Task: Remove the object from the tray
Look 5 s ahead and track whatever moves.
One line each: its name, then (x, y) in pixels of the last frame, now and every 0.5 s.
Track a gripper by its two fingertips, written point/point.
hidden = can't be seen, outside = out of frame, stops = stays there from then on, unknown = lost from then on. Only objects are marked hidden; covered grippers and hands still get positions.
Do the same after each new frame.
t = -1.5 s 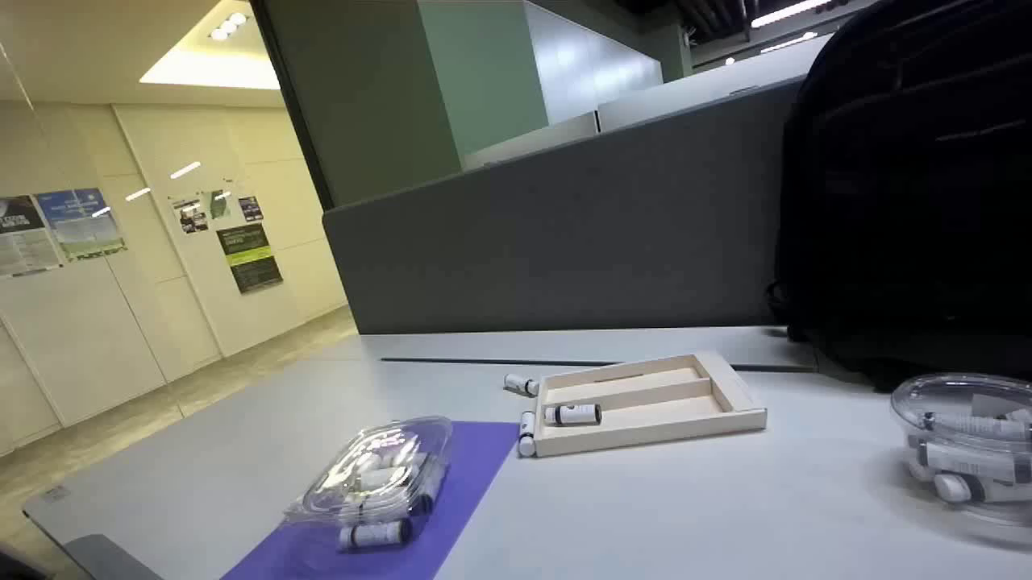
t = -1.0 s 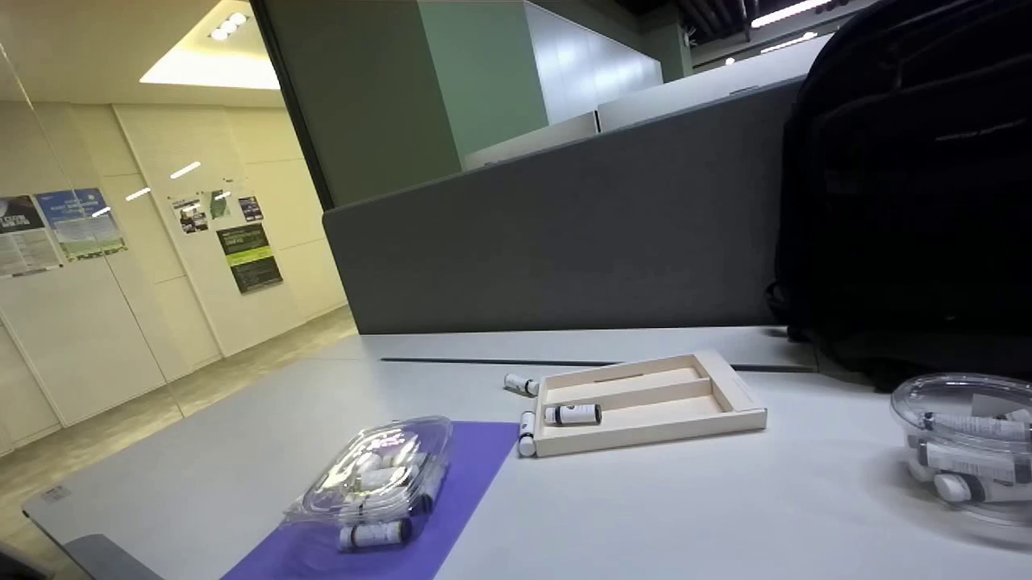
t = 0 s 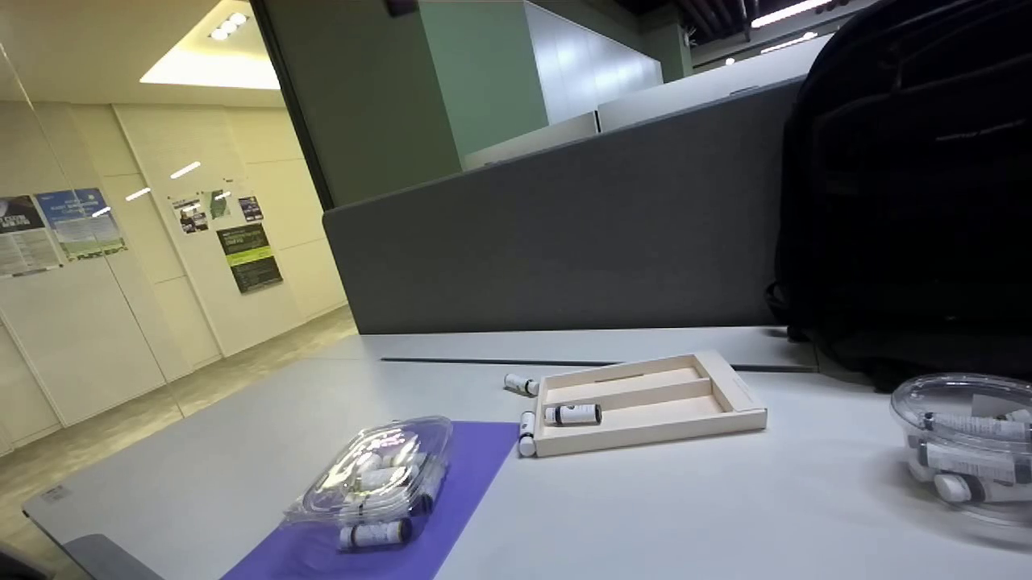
small white bottle with dark cap: (572, 414) (572, 414) (572, 414) (572, 414) (572, 414) (572, 414) (572, 414) (572, 414) (576, 413) (586, 411) (594, 410)
gripper: outside/(417, 12) (643, 137)/(560, 143) (617, 237)/(556, 228) (607, 292)/(555, 275) (613, 296)/(562, 278) (624, 345)/(572, 328) (619, 385)/(568, 369) (614, 403)/(563, 388) (610, 415)/(559, 401) (605, 415)/(572, 407) (598, 414)/(583, 410)

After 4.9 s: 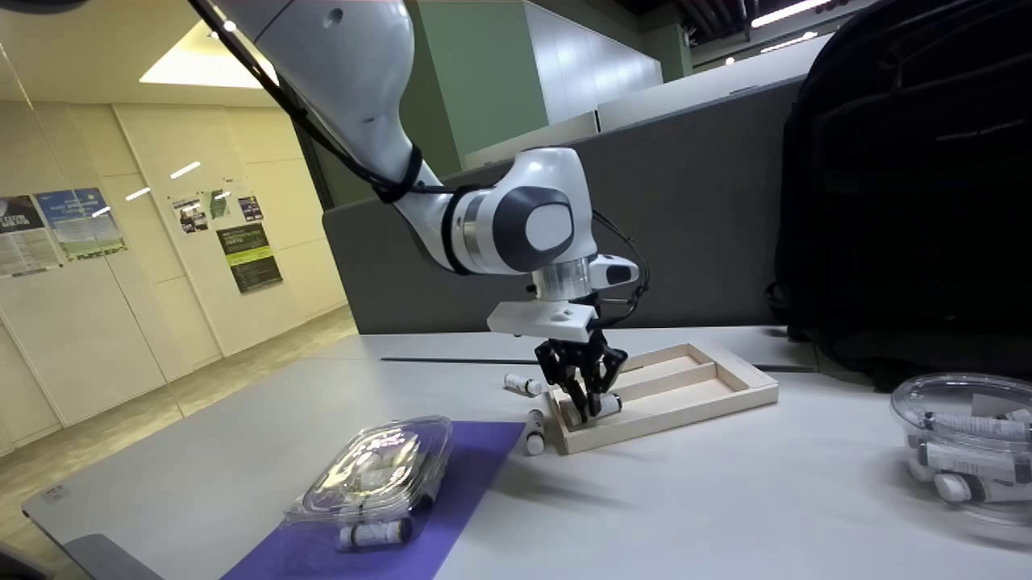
gripper: (596, 413)/(583, 410) (617, 416)/(580, 407) (635, 415)/(580, 402) (629, 413)/(581, 402) (614, 411)/(595, 407) (611, 422)/(609, 421) (621, 420)/(597, 415) (629, 389)/(578, 380) (640, 397)/(583, 387) (643, 397)/(586, 389) (631, 382)/(575, 378)

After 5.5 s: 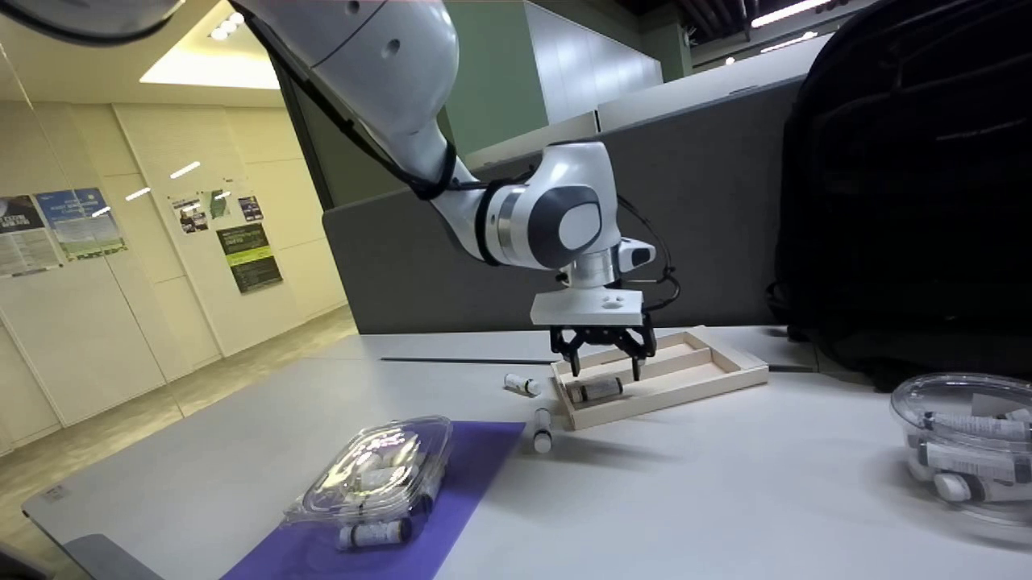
small white bottle with dark cap: (597, 390) (598, 390) (600, 391) (601, 394) (595, 397) (581, 399) (575, 398) (586, 395) (597, 393) stops
gripper: (636, 377)/(580, 374) (639, 389)/(583, 385) (637, 390)/(584, 386) (629, 398)/(603, 395) (622, 400)/(621, 400) (624, 400)/(597, 398) (632, 390)/(579, 385) (615, 381)/(559, 377) (623, 393)/(564, 389) (629, 393)/(571, 393) (623, 401)/(585, 404)

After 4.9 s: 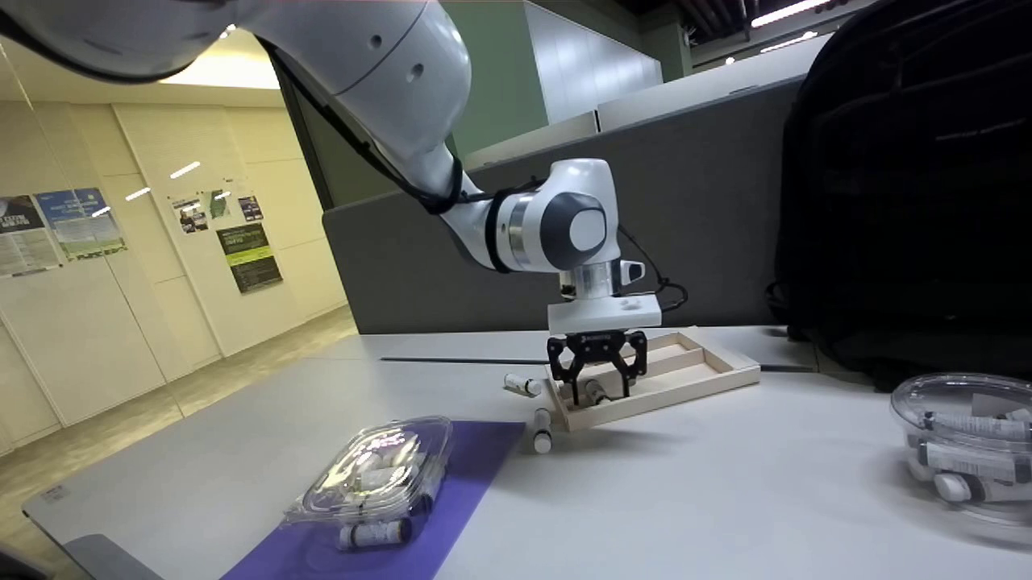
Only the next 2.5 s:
small white bottle with dark cap: (597, 393) (598, 389) (557, 369) (522, 387) (493, 409) (489, 419)
gripper: (626, 400)/(579, 403) (612, 397)/(596, 399) (571, 370)/(556, 373) (512, 375)/(497, 378) (504, 412)/(485, 415) (515, 385)/(469, 392)

